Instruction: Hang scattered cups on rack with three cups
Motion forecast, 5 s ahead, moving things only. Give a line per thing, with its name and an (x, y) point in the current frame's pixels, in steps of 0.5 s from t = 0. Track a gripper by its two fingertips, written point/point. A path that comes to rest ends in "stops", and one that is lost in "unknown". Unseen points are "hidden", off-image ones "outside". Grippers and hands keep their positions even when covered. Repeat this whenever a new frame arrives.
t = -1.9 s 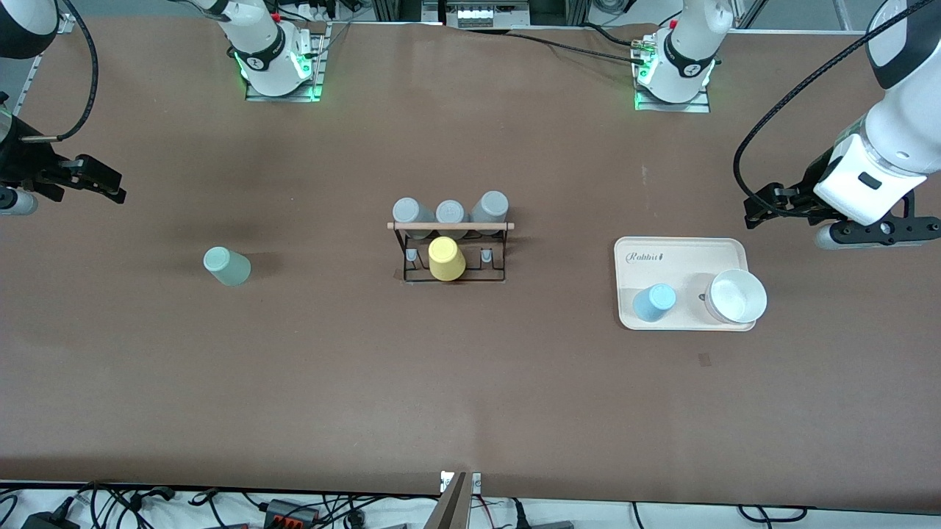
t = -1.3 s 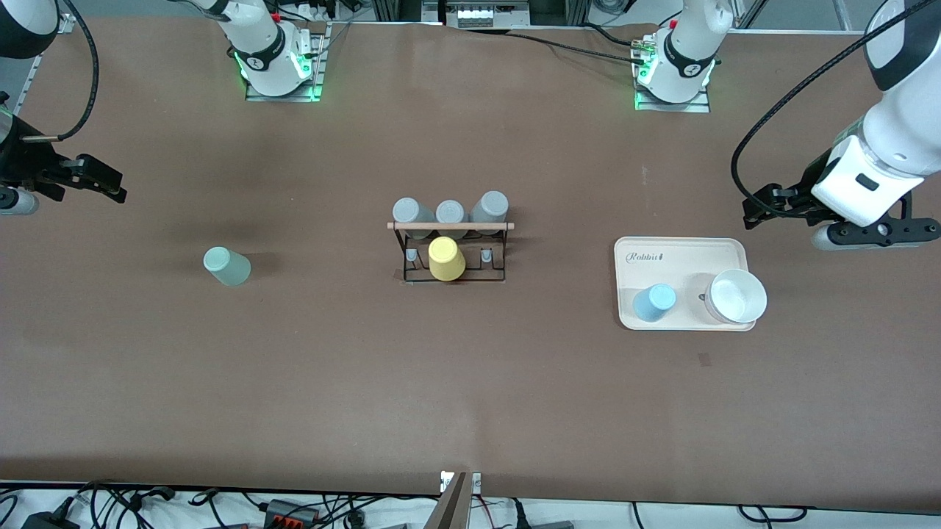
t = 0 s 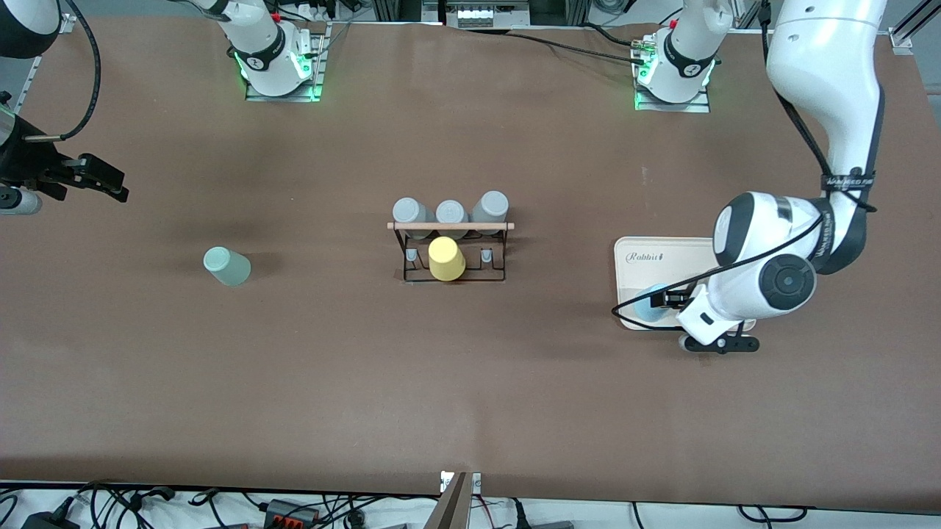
light blue cup: (654, 303) (654, 303) (654, 303) (654, 303) (635, 312) (596, 302) (542, 276) (488, 251) (484, 255) stops
robot's left gripper: (658, 302)/(701, 302) (644, 299)/(685, 299) (636, 296)/(677, 298) (639, 297)/(671, 297) (641, 305)/(670, 305) (556, 285)/(588, 285) (494, 249)/(524, 243) (480, 241)/(510, 235) (473, 249)/(501, 244) (494, 284)/(537, 276) (684, 303)/(731, 289)

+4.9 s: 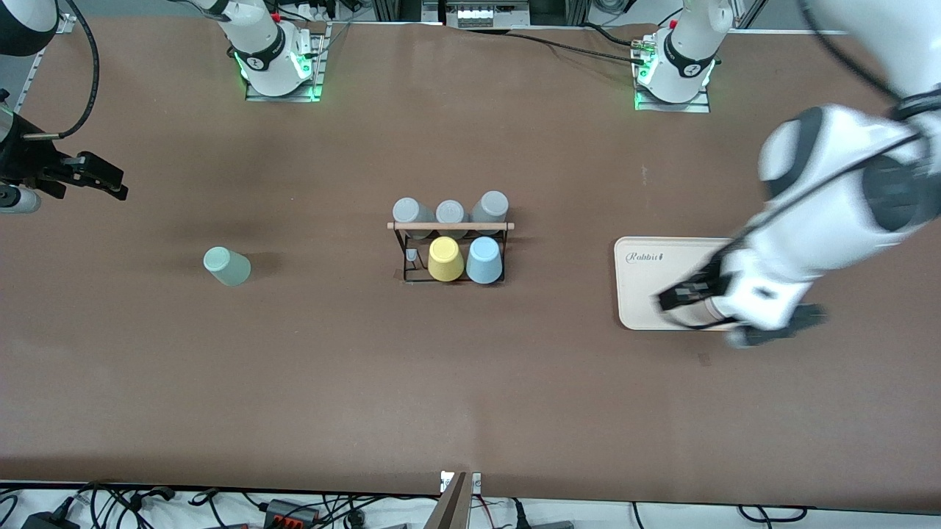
pale green cup: (228, 266) (228, 266) (228, 266) (228, 266) (228, 266) (228, 266) (228, 266) (228, 266) (228, 266) (228, 266) (272, 262)
robot's left gripper: (660, 306)/(706, 292) (757, 273)/(808, 260) (774, 265)/(831, 257) (764, 240)/(822, 233) (760, 231)/(818, 224) stops
robot's right gripper: (65, 193)/(122, 195) (65, 193)/(122, 195) (69, 195)/(125, 197) (75, 197)/(132, 198) (102, 215)/(155, 215) (124, 232)/(174, 232) (166, 264)/(210, 263) (190, 273)/(230, 273) (200, 268)/(239, 267) (204, 267)/(237, 267) (203, 274)/(232, 272)

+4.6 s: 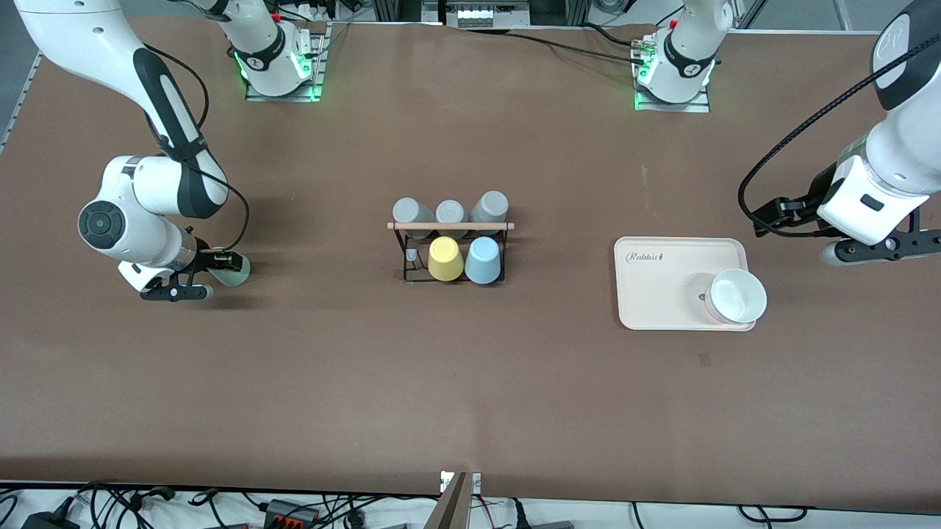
pale green cup: (228, 266) (279, 262) (330, 257) (381, 253) (398, 254) (410, 255) (414, 259) stops
robot's right gripper: (206, 267)/(236, 267) (204, 274)/(234, 272) (274, 263)/(308, 264) (359, 247)/(390, 251) (381, 246)/(412, 251) (389, 249)/(419, 254) (394, 255)/(423, 260) (381, 262)/(424, 269) (294, 284)/(343, 297) (152, 298)/(205, 306) (57, 271)/(114, 280)

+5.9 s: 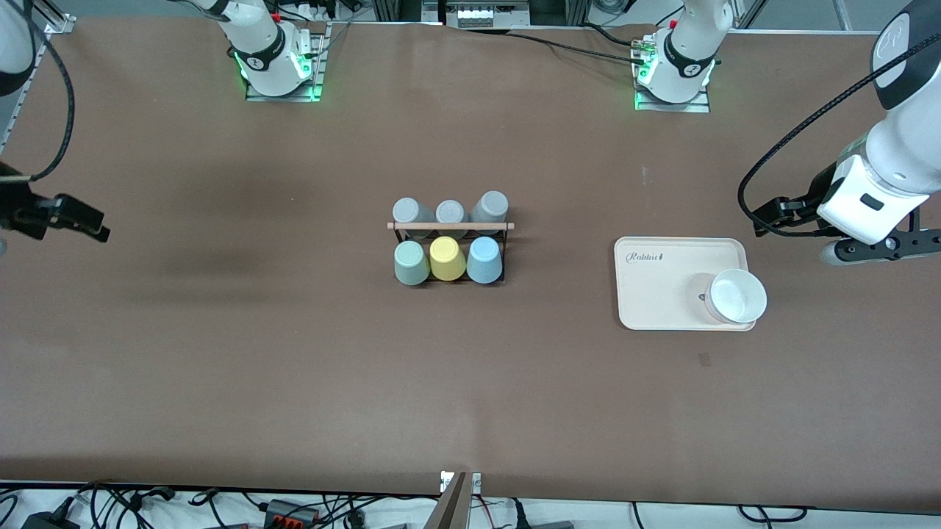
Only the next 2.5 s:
robot's right gripper: (46, 233)/(104, 236) (64, 208)/(119, 210) (65, 208)/(120, 209) stops

